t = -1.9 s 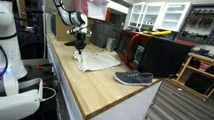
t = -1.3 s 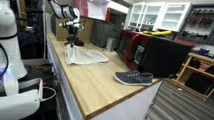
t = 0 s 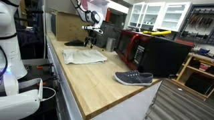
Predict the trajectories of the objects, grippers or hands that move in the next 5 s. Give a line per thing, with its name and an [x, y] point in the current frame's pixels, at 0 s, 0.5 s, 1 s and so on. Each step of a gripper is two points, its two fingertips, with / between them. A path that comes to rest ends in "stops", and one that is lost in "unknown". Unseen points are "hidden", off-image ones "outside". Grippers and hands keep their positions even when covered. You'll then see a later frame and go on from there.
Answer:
gripper: [91, 48]/[85, 47] [96, 47]/[90, 45] [98, 49]/[93, 48] [98, 51]/[94, 51] [96, 51]/[96, 51] [98, 51]/[97, 51] [99, 51]/[95, 50] [97, 53]/[94, 53] [94, 52]/[94, 52] [90, 47]/[90, 47] [92, 48]/[92, 48]

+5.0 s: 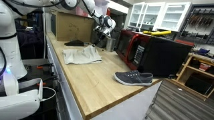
white cloth towel: [83, 56] [87, 55] [92, 53] [92, 53] [91, 53] [88, 52] [84, 52] [83, 52] stops
gripper: [92, 48]/[92, 48] [99, 46]/[99, 46] [103, 43]/[103, 43] [101, 41]/[101, 41] [93, 41]/[92, 41] [85, 40]/[85, 40] [79, 39]/[79, 39] [81, 39]/[79, 39] [87, 38]/[82, 37] [90, 44]/[84, 43] [93, 45]/[88, 45]

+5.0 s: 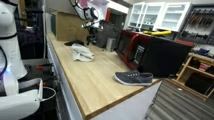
gripper: [93, 45]/[88, 45] [92, 49]/[87, 49] [90, 51]/[87, 51] [89, 52]/[89, 52] [91, 48]/[91, 48] [92, 44]/[90, 45] [92, 42]/[88, 44] [92, 46]/[88, 48] [94, 50]/[91, 51] [94, 49]/[90, 52] [92, 46]/[87, 49]

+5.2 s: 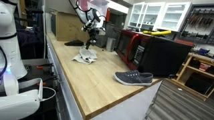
gripper: [92, 46]/[87, 49] [93, 50]/[87, 53] [92, 49]/[84, 51] [92, 45]/[83, 47] [91, 49]/[84, 51] [92, 53]/[85, 54] [95, 53]/[88, 55] [96, 53]/[88, 55] [95, 53]/[86, 54] [98, 52]/[89, 53] [97, 56]/[89, 56]

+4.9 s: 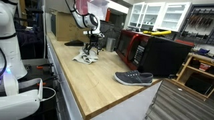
gripper: [97, 55]/[89, 55] [95, 57]/[92, 57] [95, 57]/[94, 57] [96, 53]/[96, 53] [94, 48]/[93, 48] [85, 45]/[85, 45] [78, 42]/[78, 42] [77, 41]/[71, 41] [81, 37]/[71, 37] [86, 42]/[78, 41] [92, 43]/[85, 42]

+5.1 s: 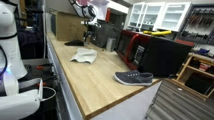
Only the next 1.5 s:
gripper: [93, 43]/[85, 42] [98, 41]/[91, 40] [103, 33]/[95, 32] [103, 26]/[95, 26]

